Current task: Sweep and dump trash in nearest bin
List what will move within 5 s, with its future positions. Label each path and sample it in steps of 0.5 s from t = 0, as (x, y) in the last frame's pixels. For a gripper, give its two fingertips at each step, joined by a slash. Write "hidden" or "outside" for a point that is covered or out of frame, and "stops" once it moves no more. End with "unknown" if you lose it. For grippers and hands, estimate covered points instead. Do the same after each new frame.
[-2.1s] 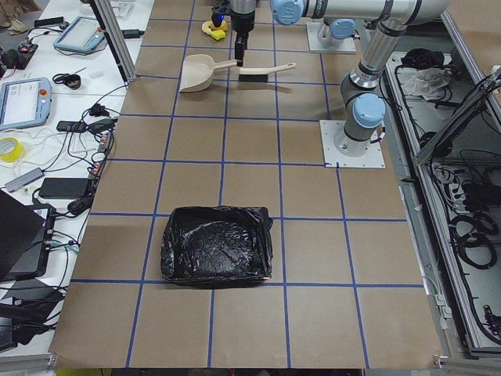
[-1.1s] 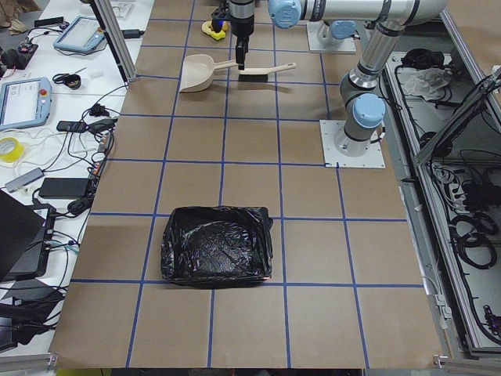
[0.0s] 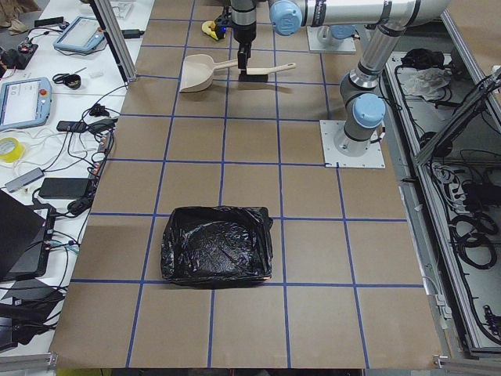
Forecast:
beige dustpan: (201, 71) (201, 71) (201, 71) (201, 71) (201, 71) (201, 71) (201, 71) (201, 71) (201, 71) (200, 69) (199, 55)
robot's left gripper: (244, 75)/(248, 59) (253, 77)/(256, 60) (264, 76)/(265, 60) (276, 71)/(278, 57) (286, 70)/(287, 56) (289, 69)/(289, 55) (288, 73)/(288, 60) (288, 76)/(288, 64) (288, 76)/(288, 68) (286, 73)/(287, 67) (286, 71)/(286, 68)
robot's right gripper: outside (237, 8)/outside (224, 28)/(225, 18) (218, 51)/(218, 40) (226, 65)/(224, 54) (232, 73)/(231, 62) (233, 73)/(232, 63) (233, 73)/(232, 64) (232, 72)/(232, 65) (232, 70)/(231, 65) (228, 53)/(227, 49)

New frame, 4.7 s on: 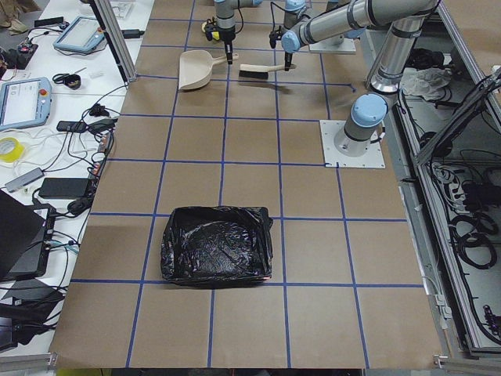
beige hand brush with black bristles: (261, 70) (252, 66) (243, 61) (234, 56) (223, 51) (213, 47) (205, 42) (208, 39) (211, 36) (212, 34) (212, 31)
beige dustpan: (200, 67) (198, 46) (197, 25) (196, 9) hidden hidden hidden hidden (211, 6) (213, 9) (214, 12)
robot's left gripper: (287, 72)/(287, 68) (285, 70)/(285, 67) (277, 63)/(277, 60) (259, 53)/(259, 49) (239, 40)/(239, 36) (230, 39)/(229, 35) (230, 38)/(229, 34) (231, 36)/(230, 32) (236, 33)/(234, 29) (241, 31)/(239, 27) (240, 29)/(239, 25)
robot's right gripper: (231, 66)/(231, 62) (225, 42)/(224, 38) (223, 14)/(221, 10) outside outside outside outside outside outside outside outside

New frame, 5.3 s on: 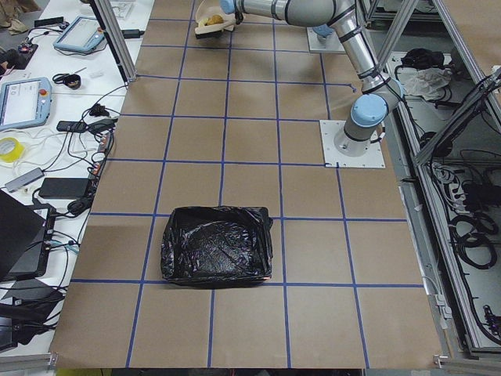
beige hand brush with black bristles: (213, 30) (213, 24) (220, 14) (215, 16) (206, 22) (197, 27) (196, 27) (198, 27) (201, 26) (208, 21) (207, 19)
curved pale yellow pastry: (204, 23) (200, 23) (200, 24) (200, 24) (200, 23) (200, 22) (200, 22) (200, 19) (201, 16) (204, 11) (204, 10)
orange-yellow lump: (215, 20) (207, 15) (205, 14) (205, 14) (205, 15) (204, 15) (204, 16) (204, 15) (204, 13) (211, 10) (212, 10)
robot's left gripper: (238, 26)/(237, 22) (238, 21)/(237, 16) (245, 10)/(244, 5) (249, 5)/(248, 1) (237, 16)/(237, 11) (221, 32)/(222, 29) (217, 36)/(219, 33) (217, 38)/(219, 35) (224, 35)/(225, 31) (233, 28)/(234, 24) (234, 22)/(235, 18)

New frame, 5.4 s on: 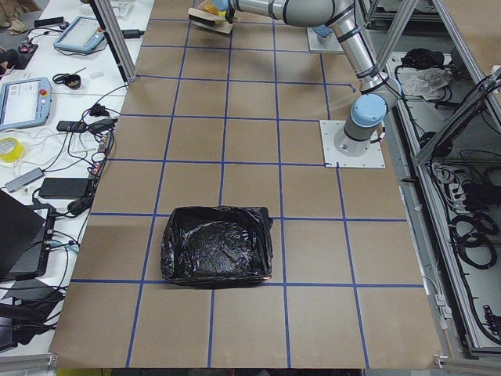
beige hand brush with black bristles: (207, 17) (196, 33) (207, 50) (220, 59) (234, 66) (247, 74) (252, 70) (255, 71) (257, 74) stops
robot's left gripper: (231, 25)/(232, 21) (221, 36)/(222, 32) (229, 51)/(230, 47) (249, 64)/(250, 61) (261, 72)/(262, 68) (273, 72)/(273, 68) (280, 69)/(280, 65) (281, 71)/(282, 68) (283, 73)/(283, 70) stops

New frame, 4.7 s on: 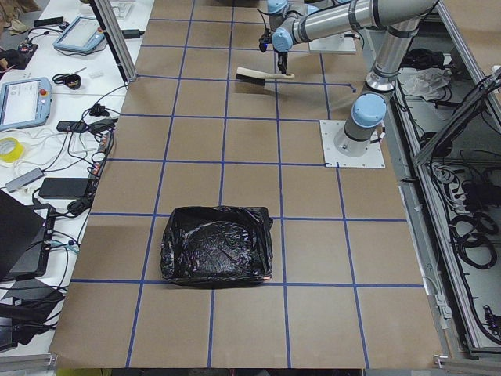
beige dustpan: hidden hidden hidden hidden hidden hidden hidden (182, 0) (179, 8) (185, 31) (190, 54)
robot's left gripper: (284, 75)/(285, 71) (285, 76)/(286, 70) (277, 70)/(278, 58) (255, 65)/(253, 52) (236, 80)/(233, 66) (233, 83)/(233, 68) (237, 77)/(237, 61) (240, 76)/(242, 60) stops
robot's right gripper: outside outside outside outside outside outside outside outside outside (218, 30)/(218, 26) (223, 56)/(223, 52)

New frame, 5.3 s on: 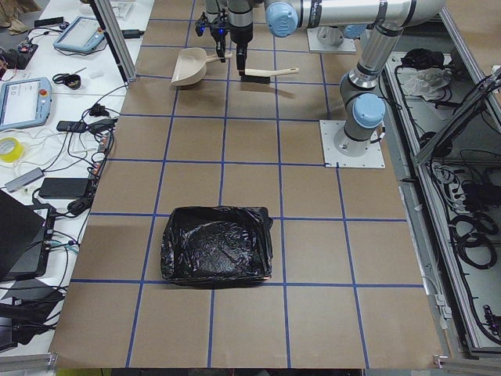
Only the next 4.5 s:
beige dustpan: (193, 65) (196, 70) (198, 72) stops
robot's right gripper: (224, 64)/(225, 59) (226, 69)/(227, 65) (229, 69)/(229, 64) (233, 69)/(233, 65) (233, 70)/(233, 65) (230, 70)/(230, 66) (230, 70)/(230, 66) (231, 70)/(231, 66) (231, 71)/(231, 66) (229, 72)/(229, 61)

